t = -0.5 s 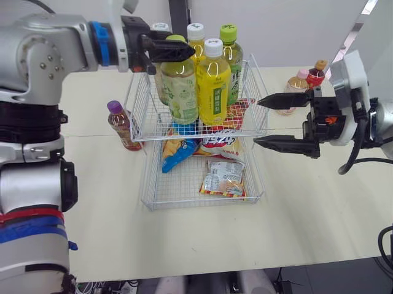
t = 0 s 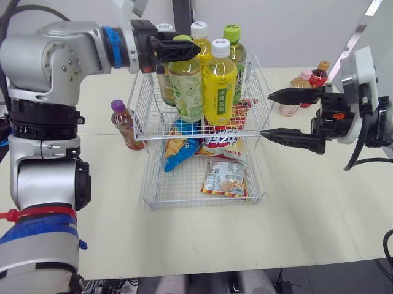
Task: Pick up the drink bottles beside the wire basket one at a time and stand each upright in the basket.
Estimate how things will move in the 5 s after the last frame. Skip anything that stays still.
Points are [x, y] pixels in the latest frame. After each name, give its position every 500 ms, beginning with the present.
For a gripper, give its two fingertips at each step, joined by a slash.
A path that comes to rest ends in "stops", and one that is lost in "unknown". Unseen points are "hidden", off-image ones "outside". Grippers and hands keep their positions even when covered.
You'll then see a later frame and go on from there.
purple-capped iced tea bottle: [127, 126] [127, 126] [127, 126] [127, 126] [127, 126] [127, 126] [127, 126] [128, 126] [119, 123] [106, 96] [110, 43]
left gripper: [201, 50]/[190, 39] [172, 39]/[157, 24] [143, 29]/[124, 9] [124, 42]/[101, 22] [119, 89]/[92, 78] [123, 111]/[94, 107] [134, 103]/[107, 101] [134, 104]/[113, 102] [120, 100]/[107, 97] [106, 92]/[93, 89] outside
right gripper: [260, 133]/[267, 97] [259, 134]/[267, 97] [259, 134]/[266, 98] [254, 138]/[261, 101] [243, 147]/[248, 108] [237, 151]/[241, 112] [237, 150]/[241, 112] [235, 148]/[241, 110] [234, 144]/[240, 105] [242, 140]/[248, 100] [261, 133]/[267, 91]

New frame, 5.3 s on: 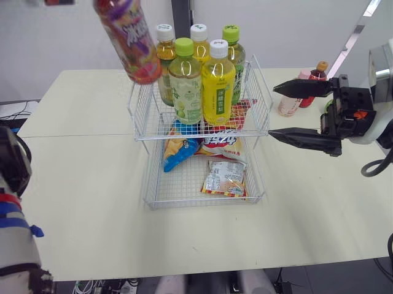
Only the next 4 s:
purple-capped iced tea bottle: [128, 33] [144, 67] [153, 82] stops
left gripper: outside [162, 50]/[150, 37] [167, 53]/[155, 40] [162, 51]/[146, 32] [149, 48]/[132, 25] [144, 46]/[127, 22] [126, 44]/[105, 20] [60, 58]/[25, 39] [64, 120]/[29, 106]
right gripper: [268, 132]/[273, 89] [268, 131]/[274, 87] [268, 130]/[274, 87] [268, 129]/[274, 86] [275, 125]/[283, 82] [281, 122]/[291, 80] [288, 117]/[300, 77] [302, 110]/[318, 73] [310, 130]/[326, 99]

